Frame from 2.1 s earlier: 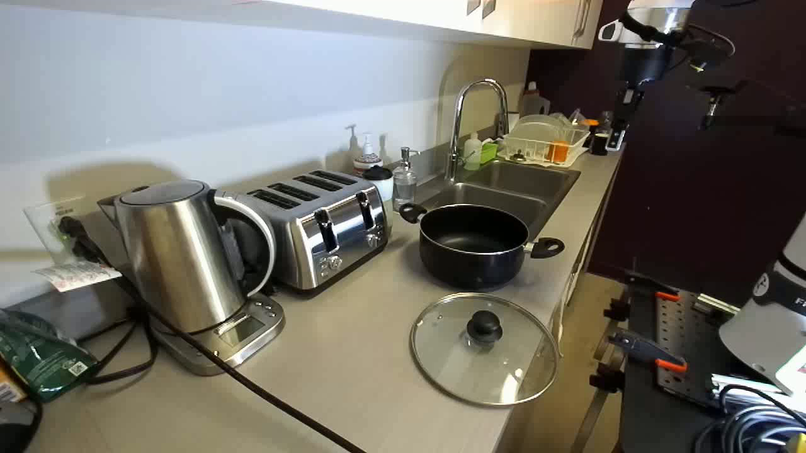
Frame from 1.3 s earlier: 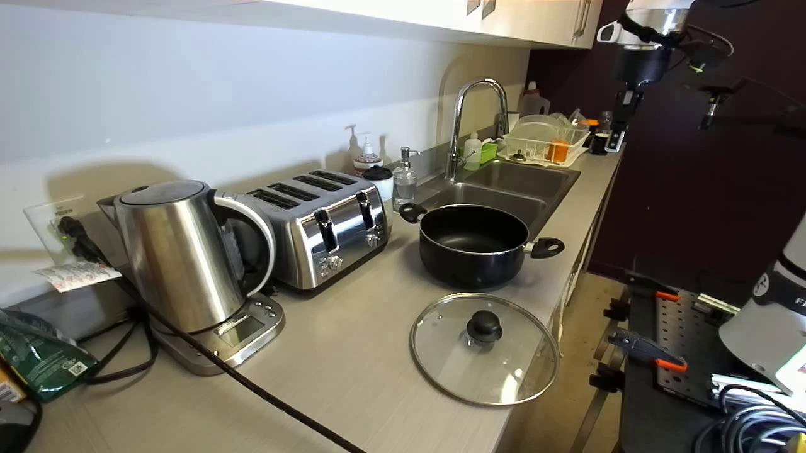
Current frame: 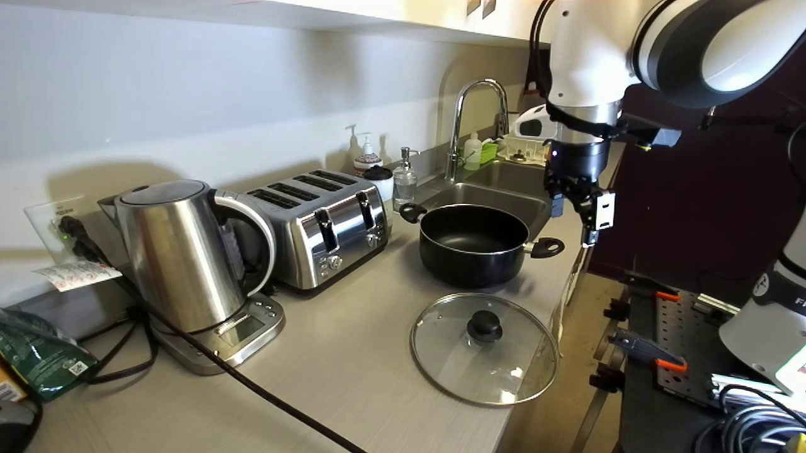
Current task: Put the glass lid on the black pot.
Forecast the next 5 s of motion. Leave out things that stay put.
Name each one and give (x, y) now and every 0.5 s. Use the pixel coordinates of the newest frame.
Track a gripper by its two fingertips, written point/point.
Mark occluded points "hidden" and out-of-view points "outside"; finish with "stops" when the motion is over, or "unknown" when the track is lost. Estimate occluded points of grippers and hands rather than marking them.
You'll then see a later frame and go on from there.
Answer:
glass lid with black knob: (485, 349) (485, 349) (485, 349) (485, 349) (485, 349) (485, 350) (486, 357) (491, 357) (481, 301) (473, 240) (474, 223)
black two-finger robot gripper: (588, 247)/(555, 216) (571, 274)/(532, 244) (553, 302)/(508, 272) (535, 328)/(486, 299) (518, 333)/(481, 310) (501, 339)/(476, 321) (497, 345)/(475, 329) (506, 344)/(479, 326) (498, 287)/(473, 270) (487, 229)/(469, 219) (485, 213)/(473, 205)

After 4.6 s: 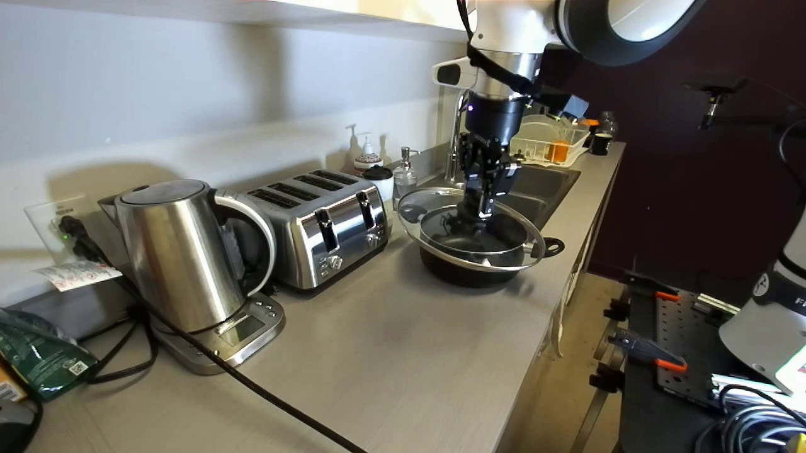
glass lid with black knob: (471, 228) (475, 222) (479, 216) (482, 211) (476, 217) (474, 221) stops
black two-finger robot gripper: (485, 218)/(469, 209) (485, 212)/(474, 204) (486, 207)/(480, 199) (486, 202)/(485, 194) (478, 209)/(479, 202) (475, 213)/(477, 206) stops

